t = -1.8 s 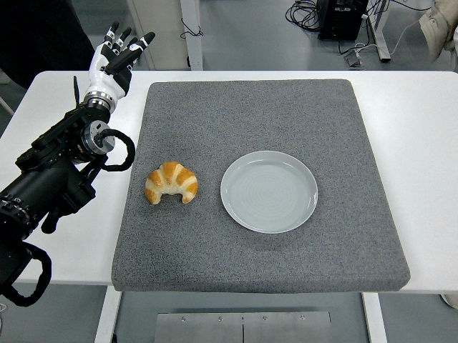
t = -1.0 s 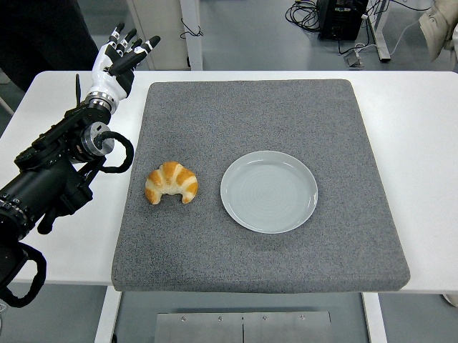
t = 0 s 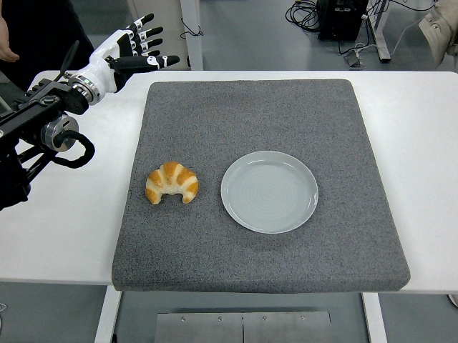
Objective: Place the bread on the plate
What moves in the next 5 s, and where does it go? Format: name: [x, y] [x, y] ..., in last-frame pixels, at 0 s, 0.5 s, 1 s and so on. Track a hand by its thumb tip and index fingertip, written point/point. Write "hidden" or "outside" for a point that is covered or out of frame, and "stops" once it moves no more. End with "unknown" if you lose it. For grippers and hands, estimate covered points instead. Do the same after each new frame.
croissant: [172, 182] [172, 182] [172, 182] [172, 182] [172, 182] [172, 182] [172, 182] [172, 182] [172, 180] [176, 148] [170, 113]
white and black robot hand: [178, 59]/[152, 15] [176, 95]/[165, 39] [172, 130]/[175, 64] [164, 160]/[181, 95] [167, 189]/[193, 126] [167, 198]/[192, 136] [167, 198]/[190, 136] [169, 203]/[192, 147] [174, 195]/[192, 164] [177, 161]/[194, 135] [172, 126]/[189, 99]
bystander's hand: [18, 57]/[15, 61] outside outside outside outside outside outside outside [20, 24]/[14, 30] [88, 12]/[80, 24] [61, 22]/[55, 34]

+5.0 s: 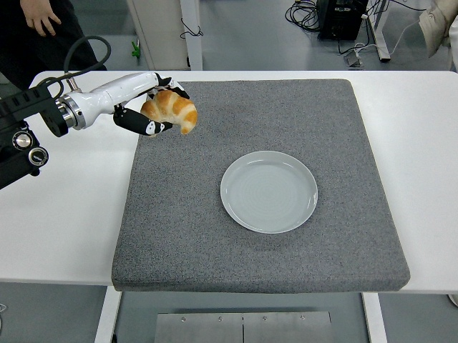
croissant: [170, 111] [173, 69] [208, 65] [253, 87] [264, 126] [266, 154] [268, 171] [269, 182] [268, 186] [272, 184] [269, 189]
white and black robot hand: [172, 125]/[189, 98] [177, 84]/[195, 55] [210, 80]/[230, 50] [253, 103]/[278, 74] [262, 140]/[289, 115] [264, 167]/[292, 146] [265, 182]/[292, 164] [266, 192]/[292, 175] [266, 196]/[291, 178] [269, 194]/[294, 176] [268, 198]/[290, 180]
bystander's hand: [60, 22]/[54, 34] [78, 9]/[74, 17] [81, 5]/[79, 13] [74, 10]/[69, 16] [71, 18]/[66, 26] [77, 18]/[72, 27] [74, 15]/[70, 22] [71, 17]/[66, 25] [97, 8]/[96, 18] [79, 9]/[76, 19] [73, 14]/[72, 24]

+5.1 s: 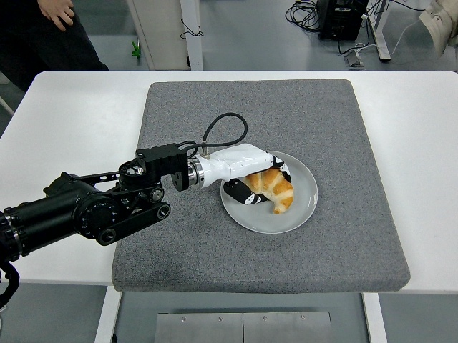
white and black robot hand: [268, 199]/[290, 181] [267, 201]/[303, 158] [270, 192]/[304, 133] [269, 163]/[292, 91] [252, 116]/[256, 39] [212, 68]/[192, 1] [180, 45]/[145, 0] [161, 34]/[116, 0] [159, 35]/[112, 12] [171, 45]/[129, 29] [171, 43]/[130, 29]
bystander's hand: [73, 14]/[72, 24] [91, 16]/[89, 26] [84, 14]/[82, 23] [72, 20]/[69, 27] [60, 23]/[57, 30] [62, 22]/[58, 28] [46, 24]/[41, 30] [49, 25]/[43, 31] [74, 18]/[69, 25] [93, 13]/[89, 20] [74, 20]/[71, 27]

